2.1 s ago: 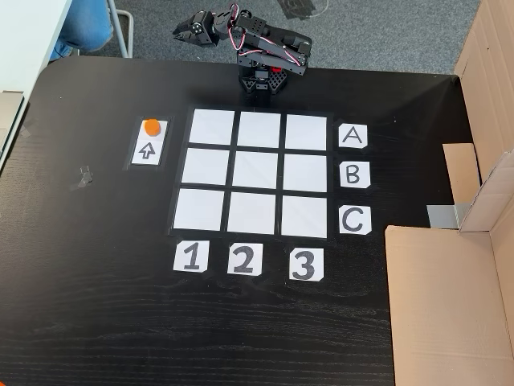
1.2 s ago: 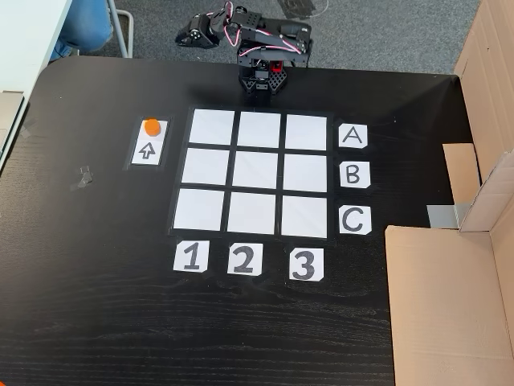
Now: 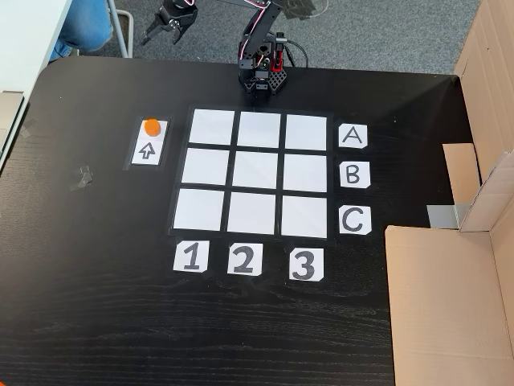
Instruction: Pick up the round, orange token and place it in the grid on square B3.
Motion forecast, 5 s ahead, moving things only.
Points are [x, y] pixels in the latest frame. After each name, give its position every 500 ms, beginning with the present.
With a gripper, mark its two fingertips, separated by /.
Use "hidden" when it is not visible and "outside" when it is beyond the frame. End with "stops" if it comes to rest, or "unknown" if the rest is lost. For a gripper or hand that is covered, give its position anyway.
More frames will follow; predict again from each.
round orange token: [153, 128] [153, 128] [153, 128] [153, 128] [153, 128] [153, 128] [153, 127] [154, 125] [155, 123] [184, 115] [236, 127]
gripper: [173, 42]/[147, 50] [163, 54]/[139, 71] [166, 78]/[140, 98] [162, 93]/[135, 113] [163, 107]/[136, 129] [165, 115]/[138, 137] [162, 120]/[134, 141] [162, 125]/[153, 132] [159, 122]/[153, 127] [188, 115]/[186, 121] [270, 112]/[274, 116]

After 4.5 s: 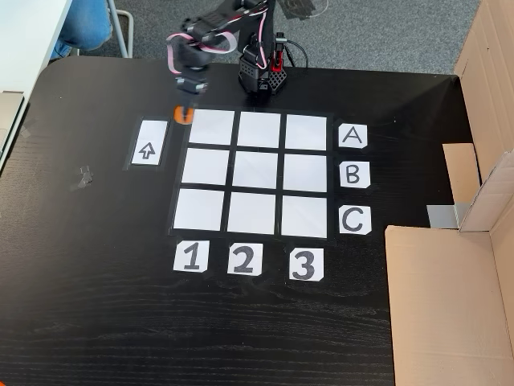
round orange token: [184, 115] [236, 127] [289, 138] [301, 153] [302, 166] stops
gripper: [188, 115]/[186, 121] [270, 112]/[274, 116] [295, 133]/[300, 139] [303, 155]/[308, 161] [303, 161]/[307, 168] [302, 164]/[308, 173] [299, 155]/[319, 183] [264, 143]/[271, 151] [166, 73]/[161, 65] [173, 37]/[173, 37] [173, 37]/[173, 37]

